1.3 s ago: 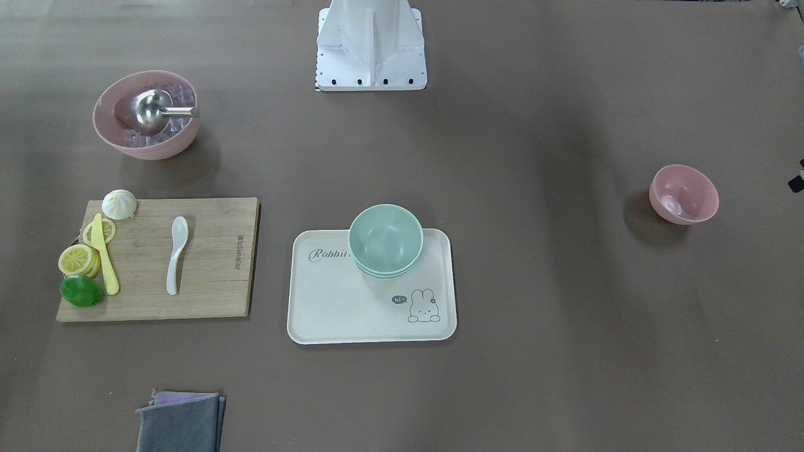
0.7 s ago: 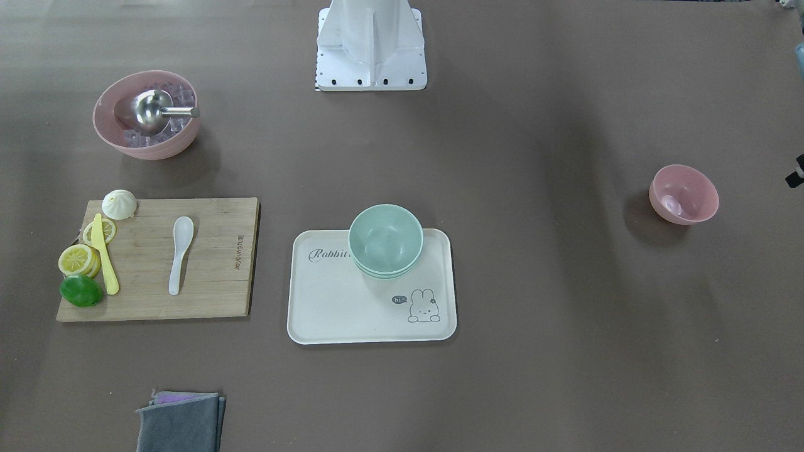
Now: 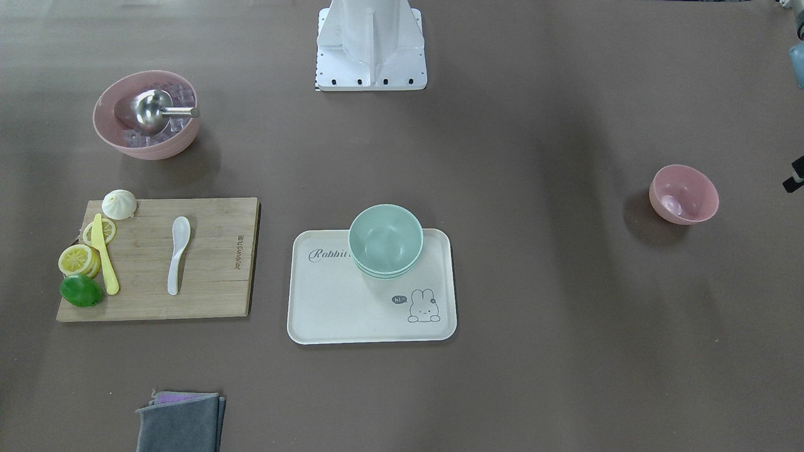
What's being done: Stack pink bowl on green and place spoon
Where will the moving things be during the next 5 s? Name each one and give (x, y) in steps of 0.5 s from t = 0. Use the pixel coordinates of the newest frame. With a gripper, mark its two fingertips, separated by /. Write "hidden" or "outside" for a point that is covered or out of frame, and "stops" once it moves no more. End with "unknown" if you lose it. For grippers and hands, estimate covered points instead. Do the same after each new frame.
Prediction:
small pink bowl: (683, 195) (683, 195) (683, 195) (683, 195) (683, 195) (666, 202) (642, 213) (491, 211) (413, 213) (378, 218) (382, 227)
robot's left gripper: outside/(789, 189) outside/(786, 188) outside/(787, 188) (797, 201)/(754, 193) (743, 206)/(706, 199) (717, 205)/(707, 203) (672, 221)/(670, 221) (534, 216)/(532, 216) (436, 209)/(434, 209) (416, 223)/(414, 223) (433, 234)/(419, 232)
robot's right gripper: outside outside outside outside outside (21, 190)/outside (74, 193)/(22, 216) (167, 190)/(121, 210) (187, 228)/(139, 246) (191, 236)/(143, 253) (191, 237)/(143, 253)

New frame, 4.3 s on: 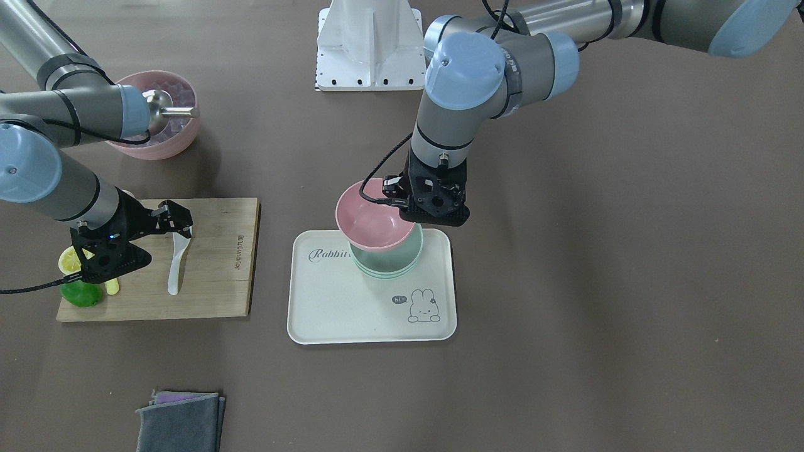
small pink bowl: (376, 215) (380, 223) (384, 231) stops
white spoon: (178, 252) (178, 252) (178, 252) (195, 252) (234, 250) (272, 248) (314, 246) (359, 244) (366, 241) stops
robot's left gripper: (417, 218)/(415, 218) (423, 231)/(420, 230) (452, 233)/(416, 228) (467, 231)/(417, 224) (473, 231)/(423, 224) (553, 226)/(503, 214) (639, 232)/(587, 216) (650, 233)/(597, 216) (677, 229)/(623, 213) (757, 194)/(705, 178) (771, 177)/(723, 165)
robot's right gripper: (191, 235)/(143, 252) (190, 237)/(143, 254) (192, 242)/(145, 257) (199, 256)/(163, 268) (192, 260)/(188, 261) (237, 262)/(234, 263) (353, 249)/(350, 249) (391, 252)/(379, 252) (268, 270)/(220, 275) (13, 254)/outside outside

